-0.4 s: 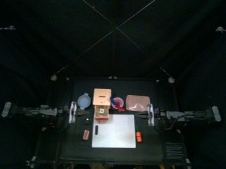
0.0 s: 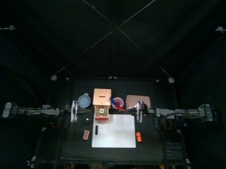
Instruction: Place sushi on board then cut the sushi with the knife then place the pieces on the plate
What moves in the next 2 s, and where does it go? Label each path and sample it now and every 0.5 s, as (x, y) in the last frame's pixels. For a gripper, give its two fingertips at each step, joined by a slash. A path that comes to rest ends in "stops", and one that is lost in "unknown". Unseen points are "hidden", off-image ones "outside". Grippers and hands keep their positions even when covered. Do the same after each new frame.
robot's right gripper: (123, 112)/(123, 112) (104, 117)/(105, 109) (101, 114)/(102, 106) (100, 113)/(100, 107) (114, 120)/(113, 113)

